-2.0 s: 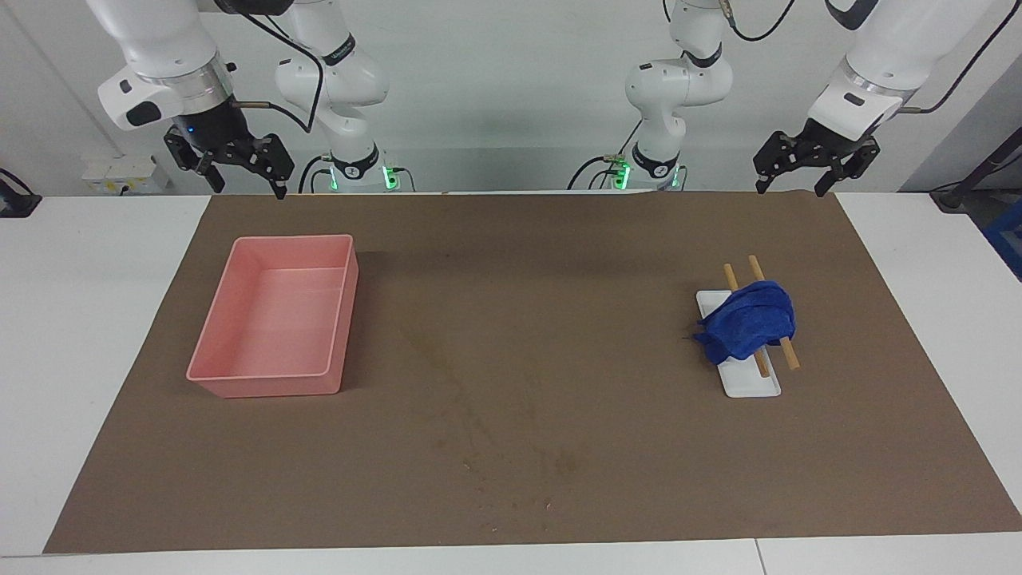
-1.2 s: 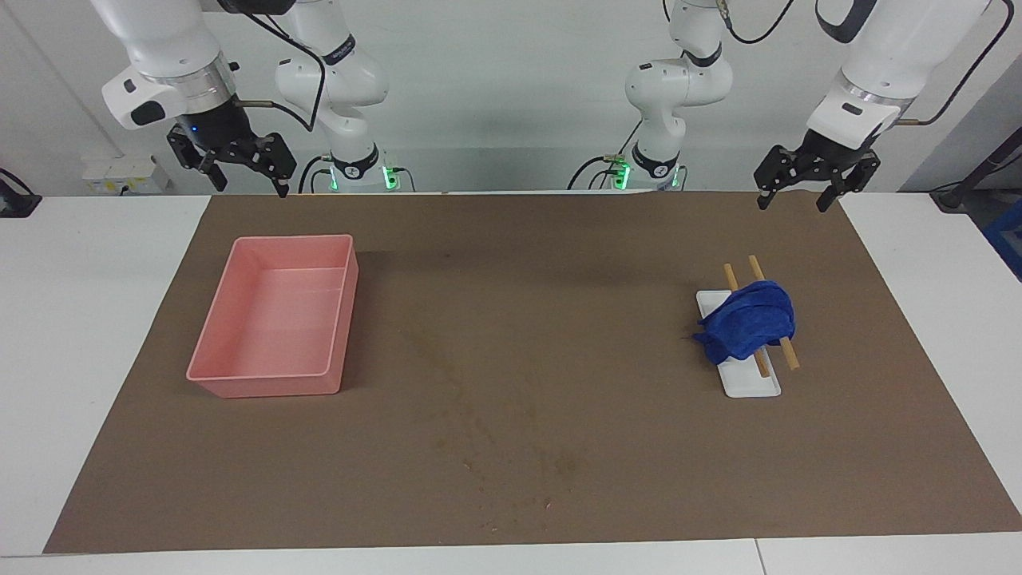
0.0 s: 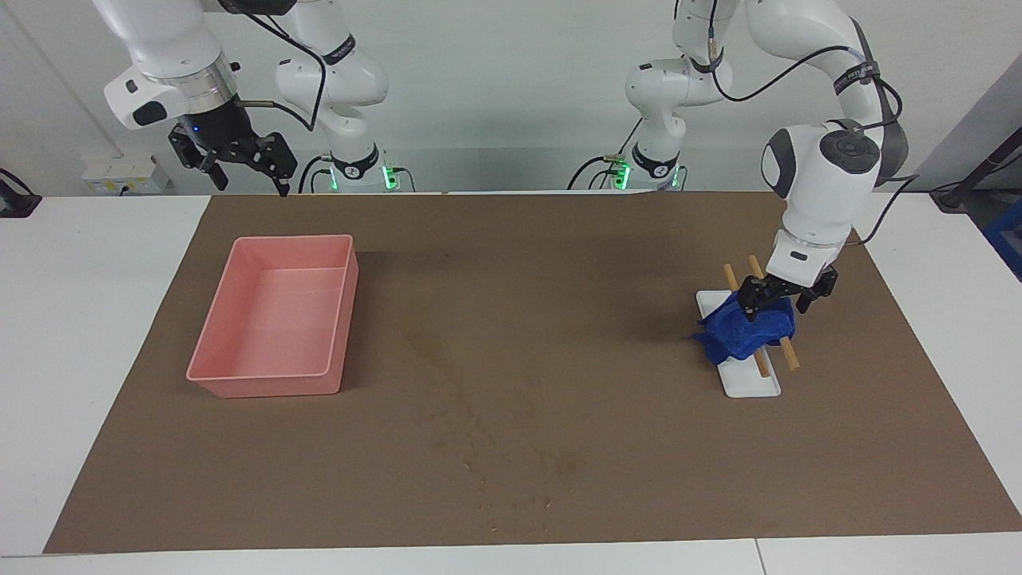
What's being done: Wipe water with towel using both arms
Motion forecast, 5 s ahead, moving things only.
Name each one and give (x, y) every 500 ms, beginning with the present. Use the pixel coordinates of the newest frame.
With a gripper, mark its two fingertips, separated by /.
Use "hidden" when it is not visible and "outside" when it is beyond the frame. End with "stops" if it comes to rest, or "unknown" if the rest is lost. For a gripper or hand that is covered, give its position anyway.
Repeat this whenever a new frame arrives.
blue towel: (747, 324) (746, 326) (746, 324) (750, 316) (735, 278) (682, 261) (636, 255) (600, 250) (582, 248) (569, 244) (540, 236)
robot's left gripper: (754, 319)/(801, 311) (749, 317)/(791, 307) (773, 314)/(786, 311) (777, 305)/(784, 303) (757, 269)/(762, 267) (713, 247)/(714, 243) (667, 239)/(665, 233) (623, 230)/(621, 224) (611, 229)/(608, 223) (596, 224)/(594, 218) (565, 218)/(563, 213)
robot's right gripper: (226, 185)/(284, 192) (226, 185)/(284, 192) (225, 185)/(283, 192) (223, 186)/(282, 192) (222, 186)/(280, 192) (222, 188)/(280, 194) (222, 188)/(281, 194) (223, 188)/(282, 194) (232, 185)/(287, 196) (348, 168)/(371, 196) (451, 178)/(445, 217)

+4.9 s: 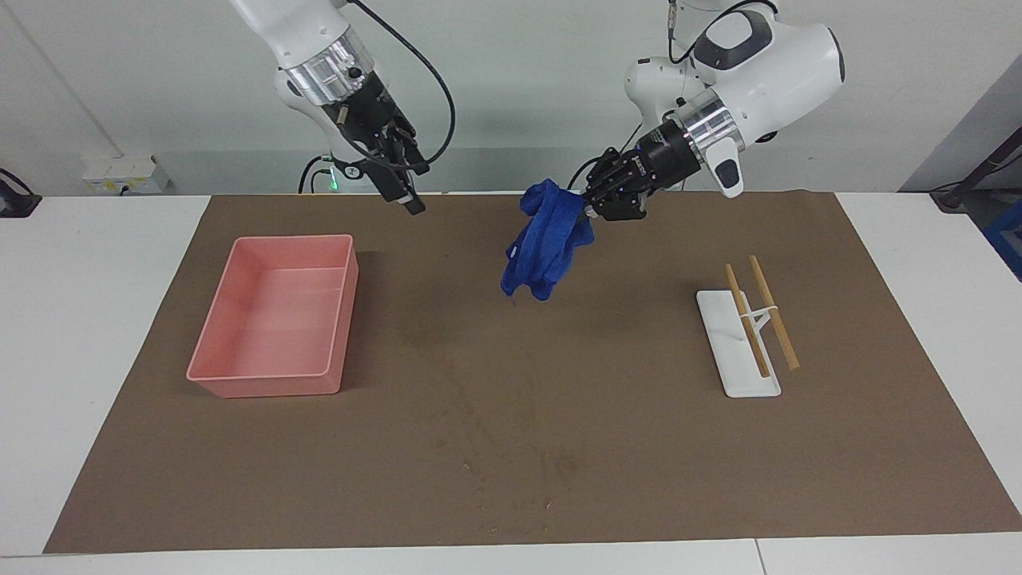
blue towel: (546, 238) (520, 228) (521, 216) (521, 216) (519, 218) (499, 234) (467, 290) (474, 361) (475, 414) (459, 428) (448, 403)
robot's left gripper: (572, 220)/(570, 214) (543, 204)/(541, 198) (535, 183)/(534, 178) (534, 179)/(533, 173) (540, 181)/(539, 175) (544, 185)/(540, 167) (604, 224)/(596, 194) (664, 244)/(676, 227) (703, 251)/(741, 241) (725, 231)/(777, 228) (743, 225)/(796, 221)
robot's right gripper: (426, 174)/(422, 212) (498, 186)/(490, 226) (520, 179)/(516, 219) (535, 181)/(533, 214) (537, 196)/(538, 210) (515, 214)/(517, 224) (482, 257)/(486, 265) (492, 350)/(497, 357) (493, 392)/(501, 397) (463, 403)/(471, 408) (452, 382)/(460, 387)

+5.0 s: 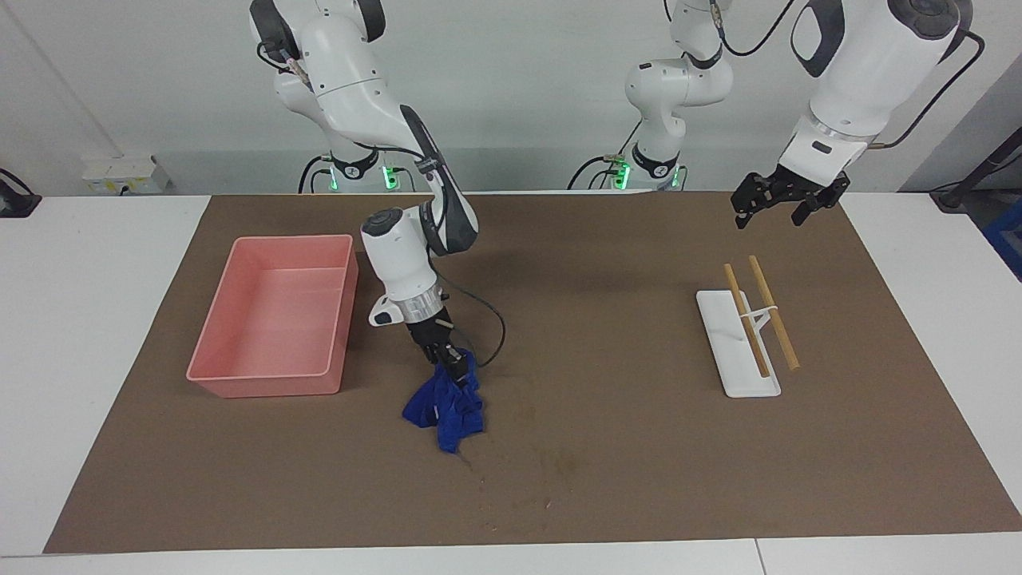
blue towel: (447, 402) (439, 377) (436, 347) (428, 335) (405, 323) (392, 301) (391, 264) (351, 248) (298, 266) (291, 280) (306, 285)
robot's right gripper: (452, 381)/(460, 386) (448, 356)/(454, 363) (443, 324)/(449, 332) (434, 314)/(441, 322) (408, 301)/(414, 310) (395, 277)/(401, 286) (398, 240)/(404, 250) (366, 221)/(372, 231) (285, 249)/(293, 256) (294, 255)/(301, 262) (284, 248)/(308, 269)

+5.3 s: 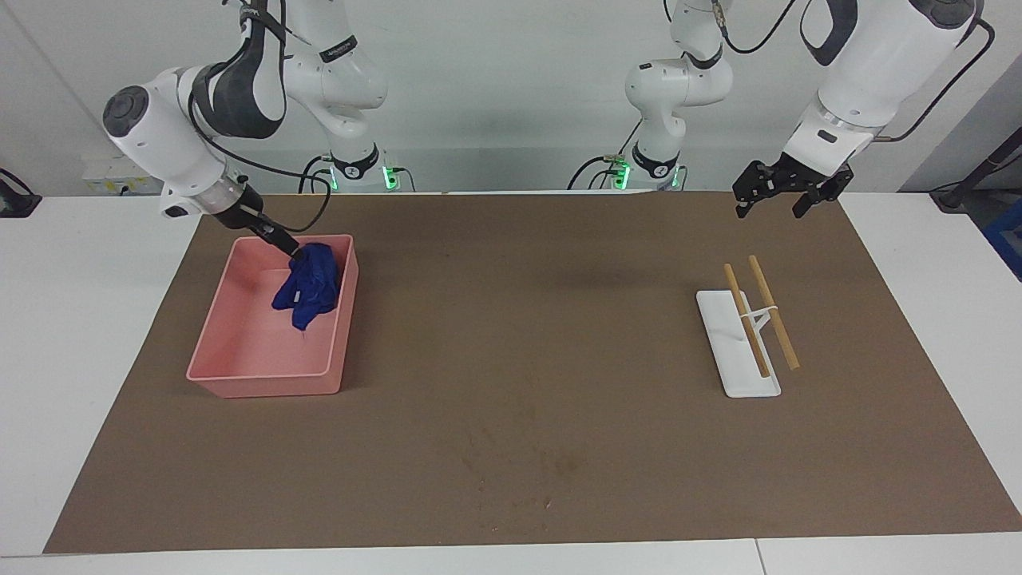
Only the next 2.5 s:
robot's right gripper: (268, 235)/(297, 255) (224, 222)/(271, 231) (239, 215)/(298, 222) (222, 196)/(282, 206) (222, 184)/(280, 194) (223, 179)/(279, 188)

